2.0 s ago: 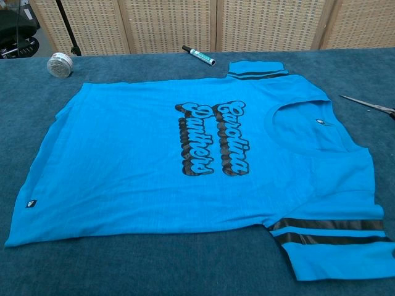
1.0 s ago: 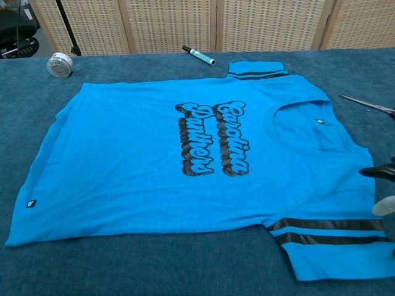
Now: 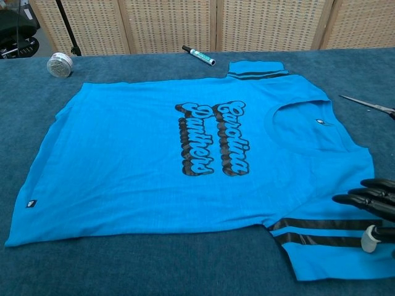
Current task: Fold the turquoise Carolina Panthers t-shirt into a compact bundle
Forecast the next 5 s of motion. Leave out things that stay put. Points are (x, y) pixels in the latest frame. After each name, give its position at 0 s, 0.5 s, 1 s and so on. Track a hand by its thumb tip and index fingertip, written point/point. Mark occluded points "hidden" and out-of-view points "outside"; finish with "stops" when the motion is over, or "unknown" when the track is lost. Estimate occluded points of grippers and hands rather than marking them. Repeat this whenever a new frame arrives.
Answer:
left robot hand: outside outside outside outside outside outside outside outside (0, 237)/(16, 196) (0, 243)/(25, 202) (4, 247)/(31, 205)
right robot hand: (394, 265)/(368, 250) (394, 262)/(364, 247) (394, 261)/(364, 248) (394, 258)/(369, 249) (387, 252)/(373, 250) (385, 247)/(376, 249) (387, 243)/(379, 245) (389, 240)/(381, 241) stops

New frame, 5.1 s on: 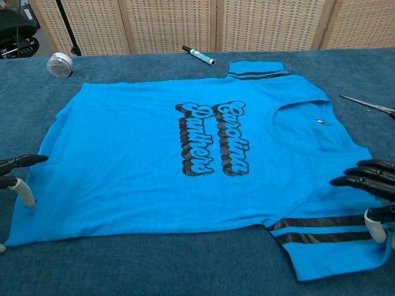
turquoise t-shirt: (205, 164) (205, 164) (205, 164) (205, 164) (205, 164) (205, 165) (206, 172) (206, 183) (205, 194) (203, 200) (203, 201)
left robot hand: (5, 248)/(32, 206) (14, 242)/(38, 210) (22, 238)/(41, 212) (25, 223)/(33, 217) (22, 221)/(28, 219) (5, 231)/(10, 230) (0, 249)/(1, 247) (0, 269)/(0, 267) (0, 290)/(0, 289) (0, 294)/(0, 294) (0, 287)/(0, 284)
right robot hand: (389, 239)/(382, 241) (389, 239)/(382, 240) (389, 239)/(383, 240) (389, 239)/(383, 240) (390, 240)/(384, 241) (394, 265)/(393, 265) (394, 291)/(394, 291) (394, 295)/(394, 295) stops

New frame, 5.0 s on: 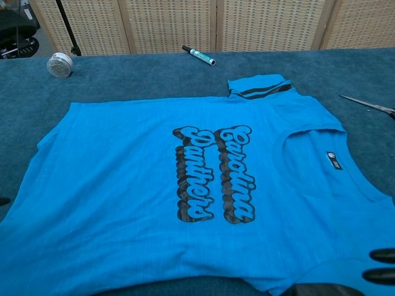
turquoise t-shirt: (203, 201) (204, 197) (204, 183) (198, 162) (190, 142) (186, 125) (184, 115) (186, 115) (188, 120) (188, 122) (188, 126)
left robot hand: (0, 287)/(0, 284) (0, 227)/(0, 224) (0, 172)/(0, 169) (0, 128)/(0, 124) (4, 96)/(5, 93) (12, 77)/(17, 75) (24, 67)/(27, 64) (37, 73)/(40, 69) (47, 80)/(49, 77) (48, 85)/(50, 81) (48, 83)/(51, 63)
right robot hand: (394, 295)/(394, 295) (394, 274)/(394, 273) (381, 200)/(375, 197) (343, 134)/(334, 130) (308, 78)/(302, 73) (286, 47)/(282, 43) (279, 33)/(276, 28) (283, 34)/(281, 29) (282, 43)/(280, 39) (285, 55)/(284, 49) (288, 60)/(284, 34)

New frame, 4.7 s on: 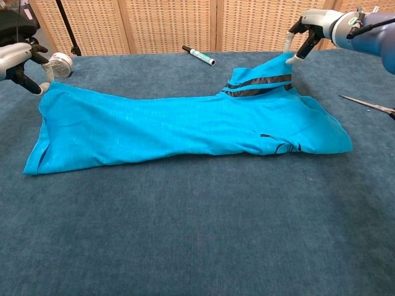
left robot hand: (49, 84)/(51, 81) (47, 82)/(51, 51) (32, 98)/(48, 57) (13, 132)/(40, 86) (8, 155)/(37, 110) (15, 166)/(43, 123) (25, 175)/(49, 132) (31, 173)/(54, 131) (33, 175)/(56, 134) (34, 176)/(57, 135) (35, 169)/(59, 131)
right robot hand: (287, 62)/(286, 53) (288, 59)/(283, 21) (331, 65)/(317, 9) outside outside outside outside outside outside outside outside

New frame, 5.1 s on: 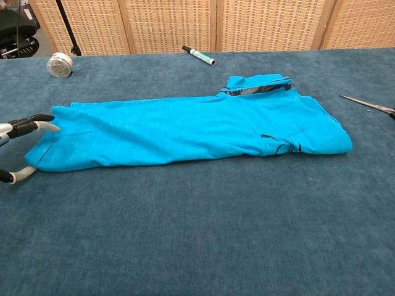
turquoise t-shirt: (188, 128) (188, 128) (183, 127) (156, 130) (90, 139) (46, 148) (50, 146) (69, 134) (91, 133) (107, 145) (109, 148)
left robot hand: (36, 167)/(59, 130) (36, 163)/(46, 155) (18, 154)/(27, 147) (7, 149)/(15, 142) outside outside outside outside (54, 55)/(69, 48) (125, 109)/(141, 105) (143, 158)/(157, 153)

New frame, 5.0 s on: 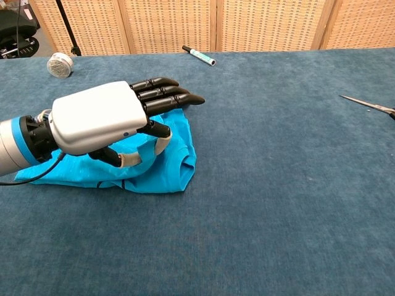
left robot hand: (143, 158)/(157, 153) (142, 158)/(197, 93) (140, 133)/(168, 98) (138, 117)/(149, 101) (139, 124)/(147, 109) (136, 126)/(137, 115) (132, 124)/(133, 115) (134, 110)/(135, 101) (146, 110)/(149, 102) (156, 114)/(181, 55) (133, 90)/(152, 26)

